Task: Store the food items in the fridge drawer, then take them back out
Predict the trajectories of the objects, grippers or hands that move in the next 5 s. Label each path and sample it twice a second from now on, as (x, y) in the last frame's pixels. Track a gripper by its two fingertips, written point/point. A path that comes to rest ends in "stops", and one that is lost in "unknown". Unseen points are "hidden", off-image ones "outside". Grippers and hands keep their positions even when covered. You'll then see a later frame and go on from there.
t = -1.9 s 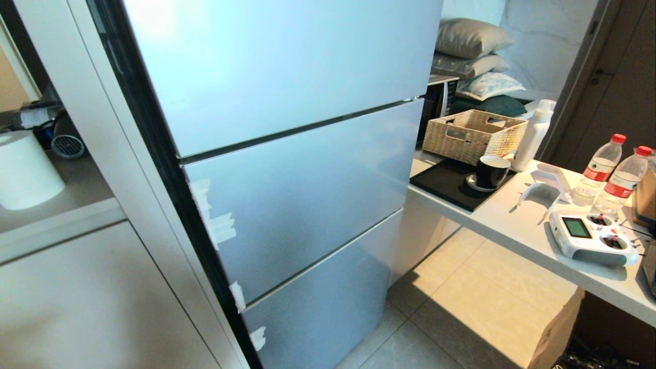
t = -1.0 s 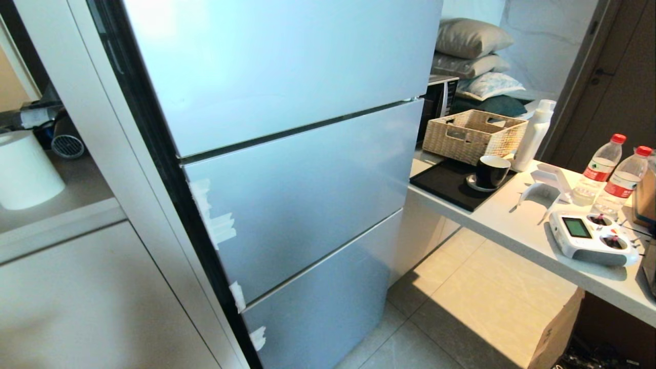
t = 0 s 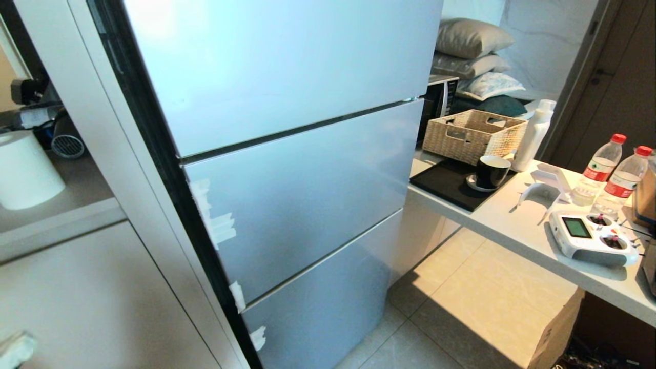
silver middle fridge door: (312, 195) (312, 195) (312, 195) (312, 195) (312, 195) (318, 201) (373, 219) (440, 241) (518, 236) (532, 214) (530, 206)
left gripper: (26, 333)/(34, 342) (129, 214)/(135, 221) (158, 181)/(162, 188) (175, 182)/(179, 189) (188, 187)/(191, 194) (198, 195)/(201, 203) (176, 245)/(181, 255) (147, 304)/(153, 316) (44, 335)/(52, 345) outside outside

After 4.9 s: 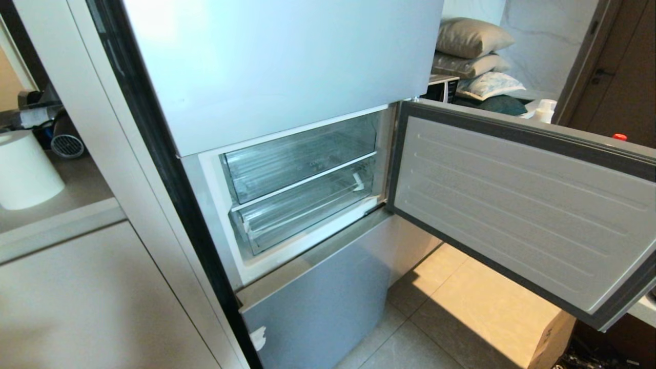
silver middle fridge door: (529, 204) (533, 211) (534, 215) (553, 221) (576, 226) (616, 238) (633, 247) (636, 241) (641, 218) (641, 214) (642, 210)
clear plastic fridge drawer: (304, 206) (304, 206) (304, 206) (329, 204) (361, 203) (452, 213) (494, 216) (506, 205) (517, 181) (519, 176) (522, 171)

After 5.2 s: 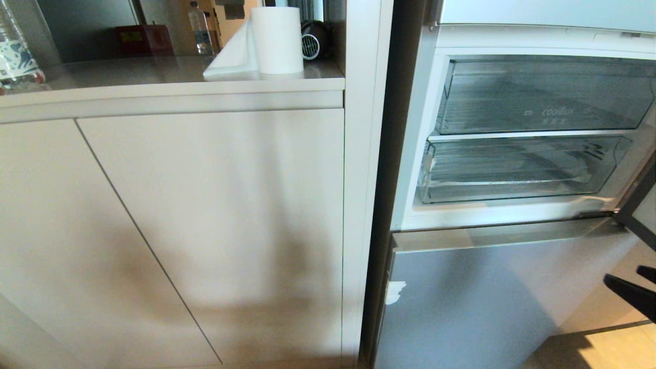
clear plastic fridge drawer: (523, 169) (523, 169) (523, 169) (523, 169) (523, 169) (524, 171) (533, 178) (541, 186) (548, 192) stops
right gripper: (606, 279)/(639, 270) (536, 237)/(574, 230) (466, 195)/(509, 190) (434, 174)/(477, 170) (429, 167)/(468, 163) (426, 164)/(461, 160) (435, 176)/(462, 173) (444, 187)/(462, 185) (470, 188)/(488, 187) (540, 160)/(583, 160) (569, 144)/(615, 145)

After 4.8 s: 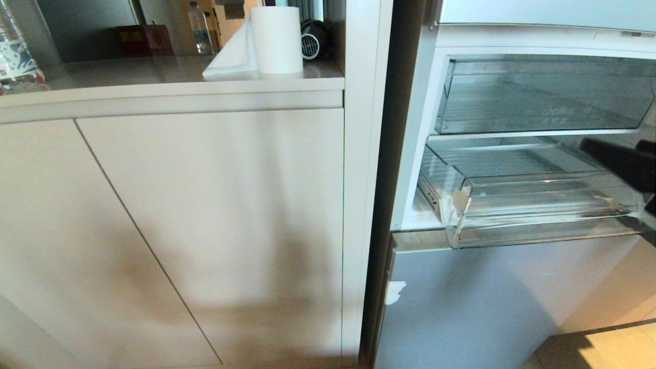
clear plastic fridge drawer: (549, 193) (549, 193) (550, 194) (554, 200) (558, 210) (561, 219) (564, 227) stops
right gripper: (582, 144)/(640, 145) (550, 146)/(577, 145) (527, 156)/(532, 152) (534, 181)/(539, 178) (560, 190)/(564, 187) (585, 199)/(589, 196) (604, 206)/(608, 202) outside outside outside outside

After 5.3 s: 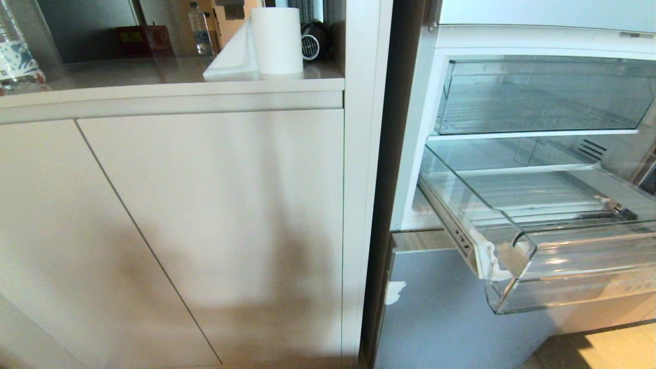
silver middle fridge door: (643, 208) (620, 180) (568, 144) (519, 140) (490, 133) stops
clear plastic fridge drawer: (564, 227) (514, 215) (405, 197) (314, 196) (271, 200) stops

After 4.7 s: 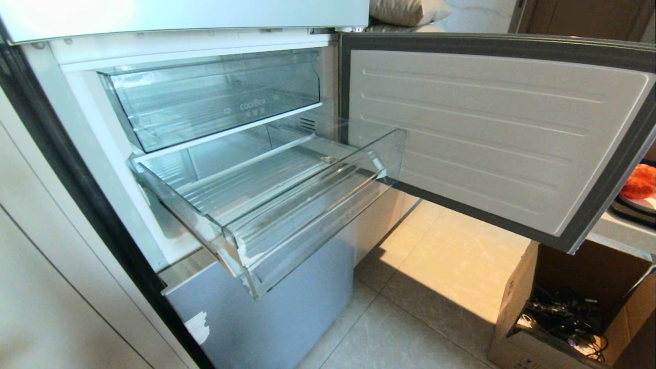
silver middle fridge door: (490, 133) (490, 133) (490, 133) (490, 133) (490, 133) (490, 133) (490, 133) (490, 133) (490, 133) (521, 137) (556, 141)
clear plastic fridge drawer: (271, 200) (271, 200) (271, 200) (271, 200) (271, 200) (271, 200) (271, 200) (271, 200) (271, 200) (325, 200) (388, 199)

